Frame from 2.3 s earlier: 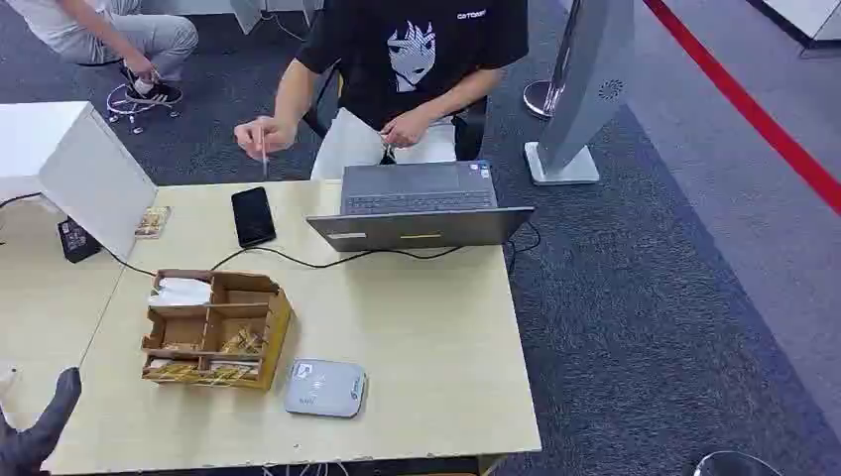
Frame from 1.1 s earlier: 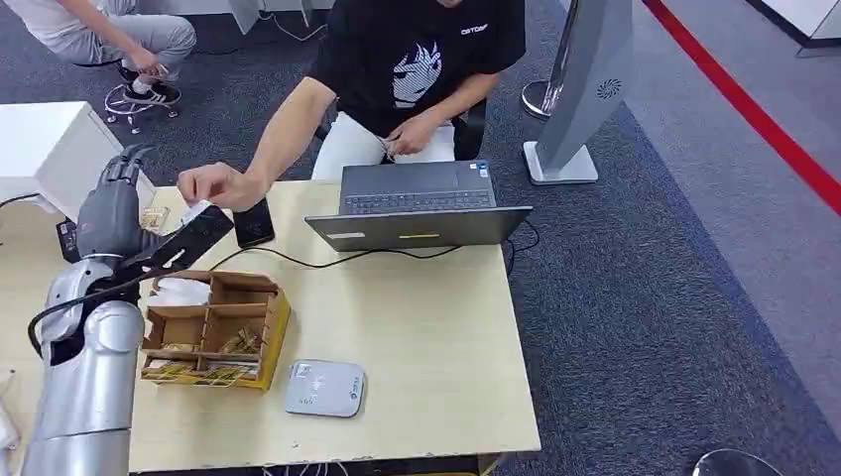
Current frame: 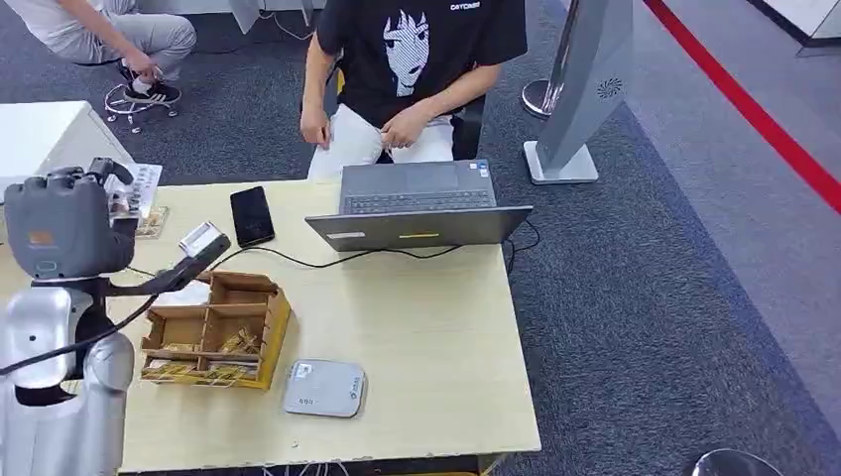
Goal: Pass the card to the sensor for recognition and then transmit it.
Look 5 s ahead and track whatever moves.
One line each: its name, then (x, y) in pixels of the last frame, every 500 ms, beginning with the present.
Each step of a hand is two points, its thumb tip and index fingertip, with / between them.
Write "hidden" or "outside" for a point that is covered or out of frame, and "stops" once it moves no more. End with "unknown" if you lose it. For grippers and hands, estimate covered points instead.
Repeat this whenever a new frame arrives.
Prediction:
white printed card: (134, 191) (219, 298) (285, 400) (295, 417) (291, 398) (279, 356) (261, 317) (218, 289) (176, 261) (153, 237) (210, 224)
robot hand: (129, 204)/(130, 176) (210, 313)/(217, 284) (277, 409)/(285, 385) (288, 426)/(296, 404) (284, 408)/(293, 386) (272, 367)/(280, 343) (254, 329)/(261, 304) (216, 302)/(218, 279) (178, 276)/(176, 254) (158, 264)/(154, 237) (213, 306)/(214, 253)
human hand on the left: (325, 139)/(322, 147) (309, 129)/(304, 138) (307, 118)/(304, 128) (308, 124)/(304, 134) (314, 131)/(309, 141) (323, 138)/(318, 148) (318, 147)/(314, 159) (259, 168)/(253, 183) (200, 188)/(193, 207) (163, 202)/(154, 224) (214, 192)/(204, 211)
human hand on the right: (384, 129)/(386, 145) (380, 124)/(380, 139) (380, 117)/(380, 133) (382, 121)/(383, 136) (389, 122)/(390, 137) (400, 121)/(401, 137) (408, 121)/(410, 138) (406, 127)/(407, 145) (404, 132)/(405, 151) stops

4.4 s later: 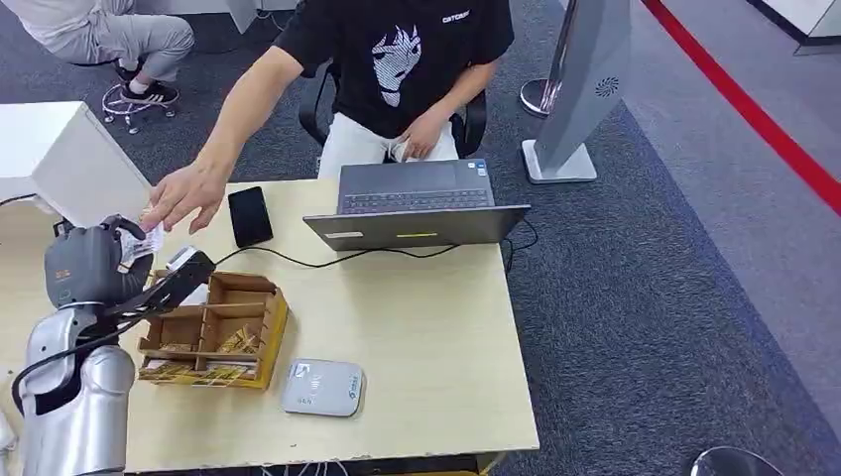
white printed card: (142, 239) (198, 226) (255, 213) (253, 214) (251, 216) (251, 216) (251, 216) (251, 216) (251, 216) (251, 216) hidden
robot hand: (147, 255)/(142, 234) (202, 298)/(202, 250) (258, 341)/(261, 266) (246, 386)/(263, 312) (234, 431)/(264, 359) (233, 424)/(255, 351) (232, 416)/(246, 342) (231, 409)/(236, 334) (226, 415)/(230, 341) (223, 417)/(227, 344) (201, 371)/(193, 334)
human hand on the left: (152, 204)/(145, 226) (204, 194)/(194, 214) (255, 184)/(243, 201) (325, 153)/(315, 167) (396, 121)/(388, 133) (395, 122)/(387, 135) (395, 124)/(387, 136) (394, 125)/(386, 138) (394, 125)/(387, 138) (377, 122)/(373, 134) (256, 245)/(241, 254)
human hand on the right: (402, 137)/(403, 156) (401, 137)/(404, 156) (401, 137)/(405, 156) (398, 126)/(402, 143) (394, 114)/(399, 129) (394, 118)/(399, 131) (393, 121)/(399, 134) (393, 125)/(398, 137) (393, 125)/(398, 138) (396, 124)/(401, 137) (400, 140)/(407, 154)

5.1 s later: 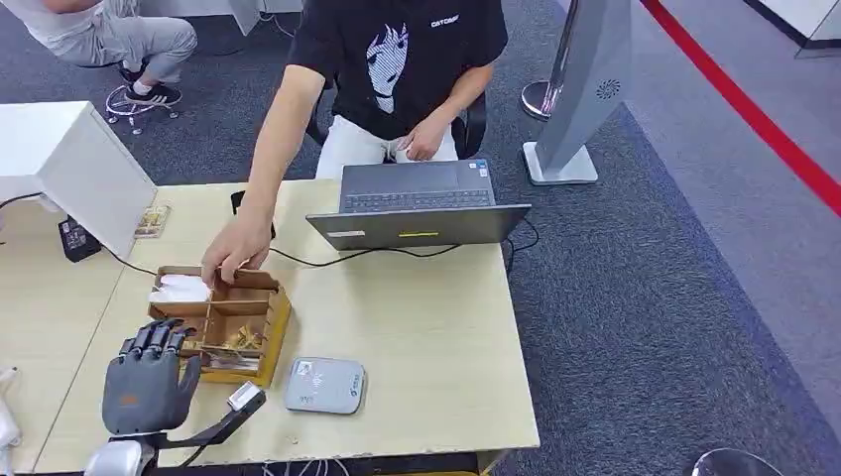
cardboard organizer box: (218, 326) (218, 327) (218, 330) (218, 331) (210, 313) (204, 313) (200, 313) stops
yellow patterned card: (230, 360) (229, 357) (228, 363) (226, 375) (226, 356) (215, 357) (209, 358) (209, 358) (203, 360) stops
robot hand: (196, 359)/(184, 331) (183, 347)/(178, 331) (180, 344)/(174, 325) (187, 356)/(171, 310) (179, 377)/(160, 304) (183, 383)/(170, 312) (186, 389)/(179, 318) (190, 391)/(184, 318) (201, 387)/(197, 315) (207, 386)/(203, 312) (206, 376)/(204, 331)
human hand on the left: (227, 276)/(209, 284) (221, 279)/(203, 282) (204, 279)/(200, 287) (185, 274)/(201, 295) (177, 255)/(197, 279) (172, 253)/(191, 279) stops

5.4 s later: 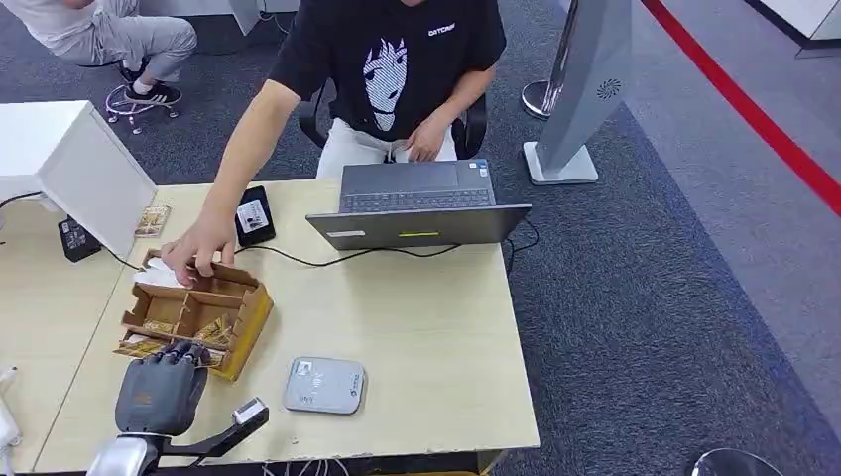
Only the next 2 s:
yellow patterned card: (201, 358) hidden hidden (60, 207) (91, 224)
robot hand: (204, 367)/(205, 350) (188, 345)/(184, 327) (88, 234)/(85, 214) (63, 219)/(55, 196) (87, 238)/(78, 213)
human hand on the left: (166, 252)/(185, 281) (167, 251)/(187, 280) (152, 239)/(164, 258) (80, 201)/(60, 195) (101, 221)/(80, 208)

